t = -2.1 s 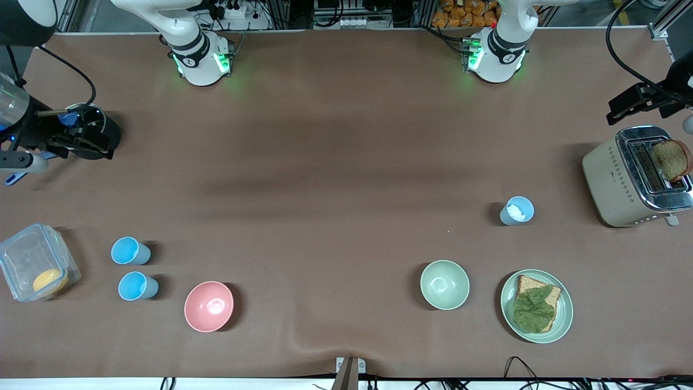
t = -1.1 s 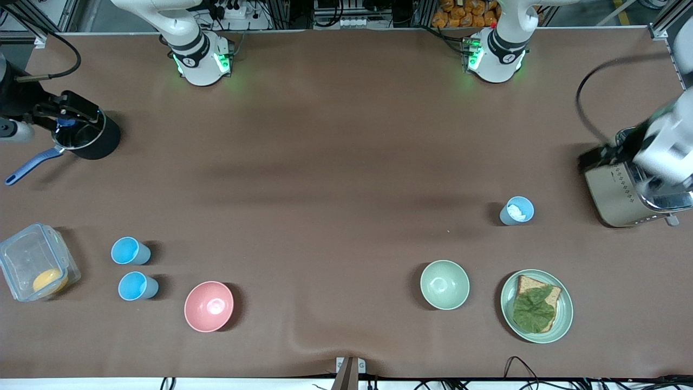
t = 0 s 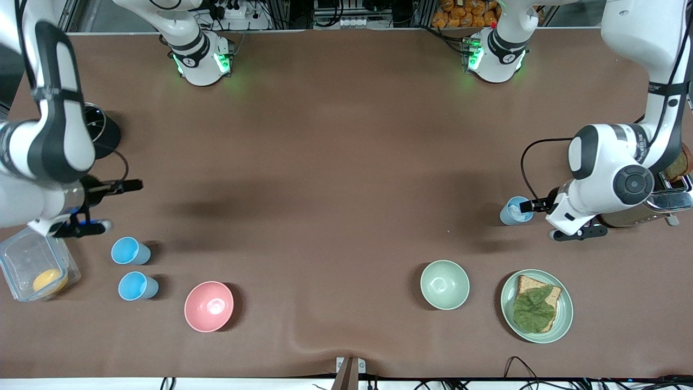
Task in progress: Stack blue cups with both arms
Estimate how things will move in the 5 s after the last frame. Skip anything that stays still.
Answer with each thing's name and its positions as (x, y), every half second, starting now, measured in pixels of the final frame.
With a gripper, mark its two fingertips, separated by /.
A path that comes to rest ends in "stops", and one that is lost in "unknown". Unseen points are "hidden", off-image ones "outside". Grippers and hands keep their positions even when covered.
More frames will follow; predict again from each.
blue cup: (130, 251) (130, 251) (131, 251) (131, 252) (133, 252) (134, 253) (148, 241) (163, 223) (176, 202) (207, 187) (264, 172)
pale blue cup with white contents: (516, 211) (515, 213) (513, 215) (502, 213) (454, 195) (406, 177) (374, 159) (356, 153) (346, 158) stops
robot's left gripper: (525, 209)/(555, 205) (522, 211)/(543, 209) (526, 211)/(529, 211) (522, 215)/(523, 215) (478, 198)/(479, 198) (414, 173)/(416, 173) (387, 156)/(388, 156) (355, 144)/(356, 144) (350, 153)/(351, 153) (358, 156)/(379, 148) (458, 154)/(495, 144)
robot's right gripper: (107, 187)/(139, 183) (85, 225)/(118, 216) (103, 254)/(135, 243) (120, 253)/(150, 243) (127, 250)/(149, 244) (138, 248)/(139, 247) (148, 238)/(149, 237) (180, 193)/(182, 193) (196, 185)/(198, 184) (220, 179)/(221, 178) (275, 170)/(276, 169)

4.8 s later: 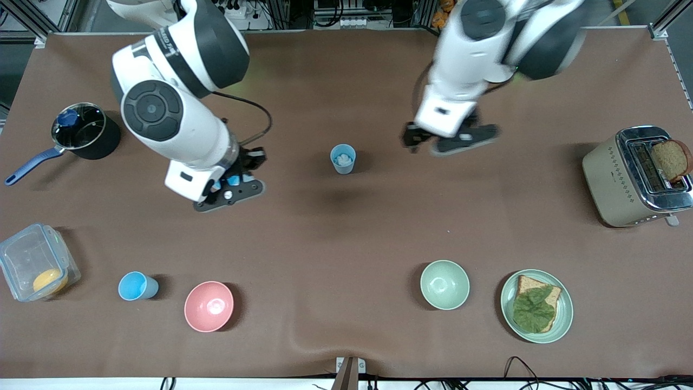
blue cup: (231, 179) (306, 163) (322, 158) (337, 154) (343, 151) stops
robot's left gripper: (410, 150)/(445, 140) (519, 157)/(560, 149) (570, 151)/(614, 144) (594, 143)/(640, 136) (586, 141)/(630, 136) (582, 136)/(626, 131) (581, 137)/(625, 131) (581, 136)/(625, 131) (583, 135)/(627, 130) (588, 130)/(634, 125) (583, 124)/(628, 119)
robot's right gripper: (245, 172)/(246, 172) (319, 156)/(321, 156) (344, 149)/(346, 149) (354, 147)/(356, 148) (355, 146)/(356, 146) (355, 147)/(356, 148) (351, 152)/(353, 152) (343, 153)/(363, 157) (293, 167)/(327, 169) (161, 176)/(203, 174) (65, 141)/(109, 143)

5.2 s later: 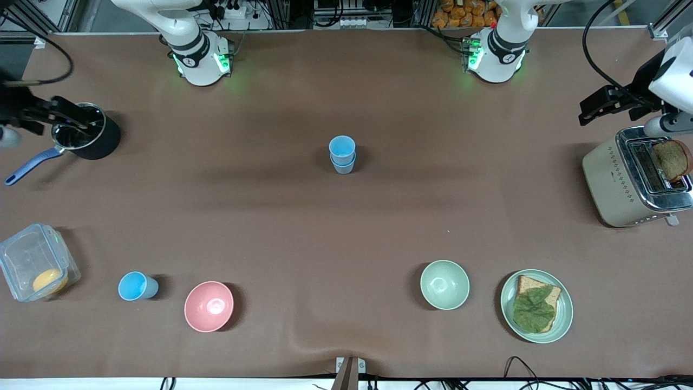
robot's left gripper: (583, 121)/(629, 116) (587, 112)/(635, 108) (595, 111)/(645, 108) (599, 111)/(648, 107) stops
robot's right gripper: (44, 131)/(89, 131) (29, 133)/(74, 132) (24, 132)/(68, 133) (24, 132)/(68, 133) (32, 133)/(76, 132) (45, 135)/(90, 132) (48, 135)/(93, 132) stops

